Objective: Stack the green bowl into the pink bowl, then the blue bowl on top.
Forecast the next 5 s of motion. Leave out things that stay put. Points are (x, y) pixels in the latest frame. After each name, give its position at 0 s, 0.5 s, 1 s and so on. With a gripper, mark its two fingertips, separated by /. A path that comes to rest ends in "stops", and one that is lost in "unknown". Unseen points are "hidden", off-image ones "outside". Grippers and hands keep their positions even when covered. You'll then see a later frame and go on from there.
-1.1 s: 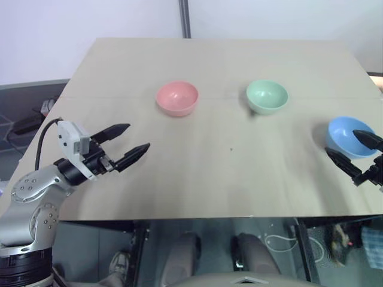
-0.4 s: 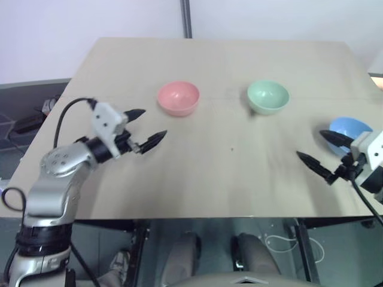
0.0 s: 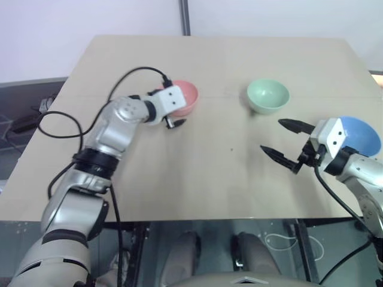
pink bowl: (178, 99) (191, 93) (227, 128) (232, 126) (231, 126) (229, 126) stops
green bowl: (267, 96) (267, 96) (267, 96) (267, 96) (267, 95) (267, 94) (270, 93) (267, 92) (272, 87) (280, 81) (257, 69)
left gripper: (176, 98)/(186, 120) (198, 106)/(202, 113) (225, 145)/(228, 154) (237, 139)/(232, 156) (211, 129)/(211, 155) (177, 119)/(185, 147) (157, 117)/(171, 144) (161, 117)/(175, 143) (161, 121)/(175, 146) (159, 127)/(175, 151) (162, 124)/(177, 149)
right gripper: (278, 121)/(260, 146) (276, 124)/(258, 148) (302, 139)/(278, 158) (311, 139)/(285, 159) (296, 128)/(277, 144) (277, 116)/(268, 129) (265, 109)/(263, 115) (262, 102)/(260, 108) (266, 101)/(264, 108) (271, 102)/(268, 106) (253, 91)/(247, 96)

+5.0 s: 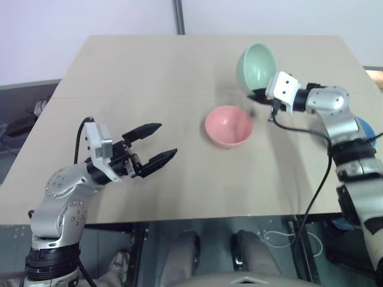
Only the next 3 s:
green bowl: (257, 69) (235, 116) (237, 119) (234, 120) stops
blue bowl: (352, 136) (352, 136) (352, 135) (350, 132) (334, 119) (256, 99) (235, 114)
left gripper: (162, 124)/(177, 149) (166, 122)/(181, 147) (187, 129)/(195, 160) (196, 137)/(200, 171) (191, 139)/(198, 171) (182, 135)/(194, 162) (177, 138)/(191, 163)
right gripper: (253, 91)/(247, 96) (243, 105)/(238, 124) (348, 121)/(328, 132) (348, 130)/(327, 141) (318, 126)/(307, 129) (251, 106)/(239, 117) (233, 111)/(222, 133)

